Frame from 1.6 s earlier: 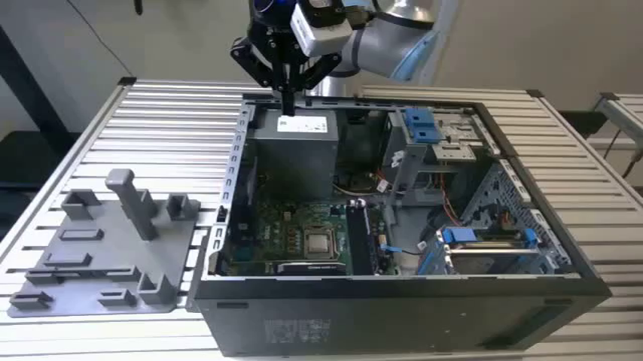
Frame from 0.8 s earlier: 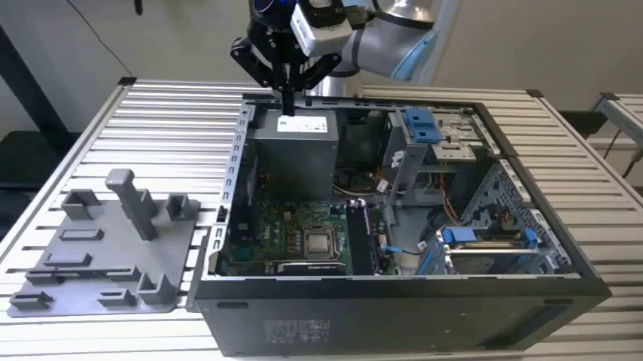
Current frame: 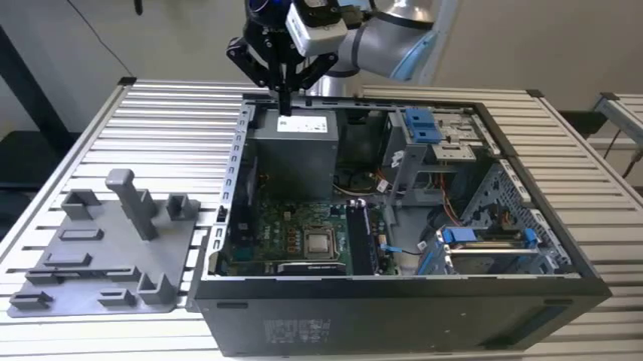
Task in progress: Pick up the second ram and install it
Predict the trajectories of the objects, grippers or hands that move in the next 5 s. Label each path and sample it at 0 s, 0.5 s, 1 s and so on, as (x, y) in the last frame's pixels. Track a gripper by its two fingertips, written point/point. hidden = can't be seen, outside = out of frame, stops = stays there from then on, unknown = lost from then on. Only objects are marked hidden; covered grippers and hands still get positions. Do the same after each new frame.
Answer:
gripper: (286, 110)/(286, 110) (280, 110)/(279, 110) (274, 110)/(273, 110) (266, 110)/(266, 110) (260, 110)/(259, 110) (252, 110)/(252, 110) (246, 110)/(246, 110) (239, 110)/(239, 110) (232, 110)/(231, 110) (225, 110)/(225, 110) (219, 109)/(218, 109)

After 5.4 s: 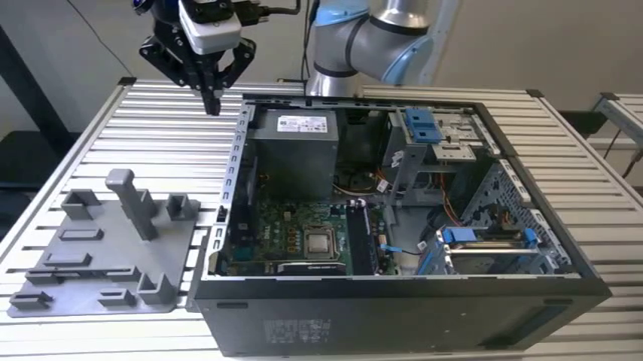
gripper: (214, 109)/(213, 109) (208, 109)/(207, 109) (200, 109)/(200, 109) (192, 109)/(191, 109) (183, 109)/(182, 109) (175, 109)/(175, 109) (167, 109)/(166, 109) (156, 109)/(155, 109) (145, 109)/(145, 109) (132, 108)/(132, 108) (118, 108)/(117, 108)

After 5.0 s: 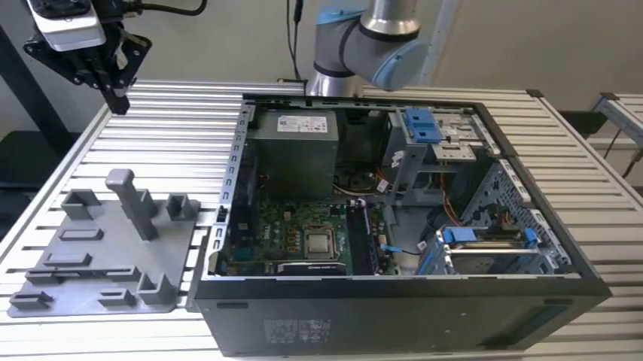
gripper: (118, 108)/(117, 108) (101, 108)/(101, 108) (86, 108)/(86, 108) (74, 108)/(73, 108) (68, 108)/(68, 108) (67, 108)/(66, 108) (65, 110)/(65, 110) (60, 117)/(59, 117) (54, 124)/(53, 124) (47, 130)/(46, 130) (40, 138)/(39, 138)

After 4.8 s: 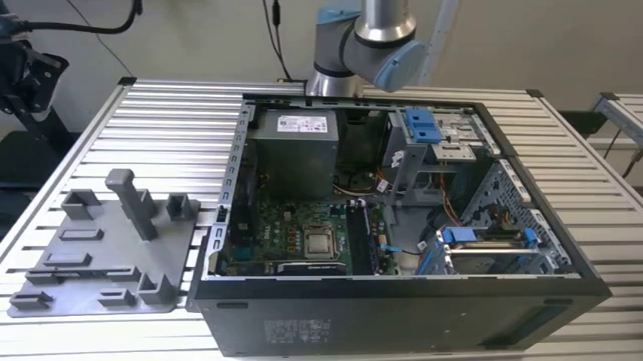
gripper: (42, 135)/(42, 135) (35, 142)/(35, 142) (29, 149)/(29, 149) (23, 157)/(22, 157) (17, 166)/(16, 166) (10, 175)/(9, 175) (5, 182)/(4, 182) stops

